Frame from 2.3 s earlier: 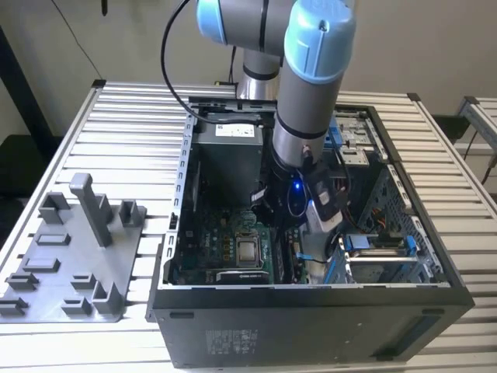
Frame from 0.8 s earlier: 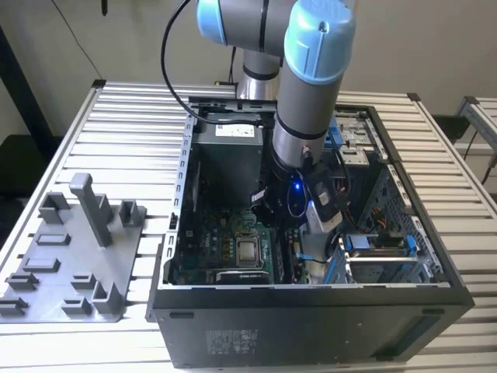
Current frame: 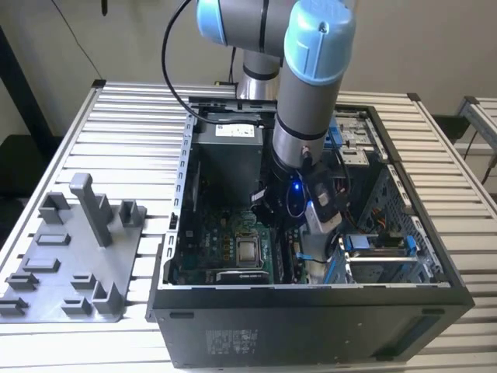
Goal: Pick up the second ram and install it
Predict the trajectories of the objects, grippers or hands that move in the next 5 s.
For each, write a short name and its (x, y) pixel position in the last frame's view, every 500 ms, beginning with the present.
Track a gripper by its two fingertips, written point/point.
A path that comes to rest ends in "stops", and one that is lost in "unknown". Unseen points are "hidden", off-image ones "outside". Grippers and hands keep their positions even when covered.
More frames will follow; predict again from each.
black robot gripper: (280, 242)/(283, 242) (280, 242)/(283, 242) (279, 243)/(283, 243) (279, 244)/(283, 244) (278, 244)/(284, 244) (276, 243)/(286, 243) (276, 241)/(287, 241) (276, 238)/(288, 238) (277, 232)/(289, 232) (279, 229)/(288, 229) (281, 230)/(286, 230)

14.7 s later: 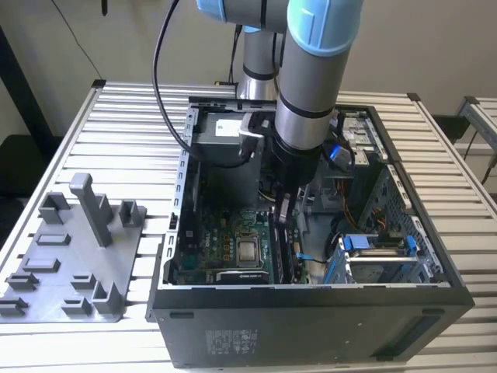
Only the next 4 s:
black robot gripper: (283, 234)/(283, 232) (283, 234)/(283, 232) (283, 235)/(283, 233) (282, 237)/(282, 235) (282, 240)/(282, 238) (282, 245)/(282, 242) (283, 243)/(283, 240) (284, 238)/(284, 235) (285, 232)/(285, 230)

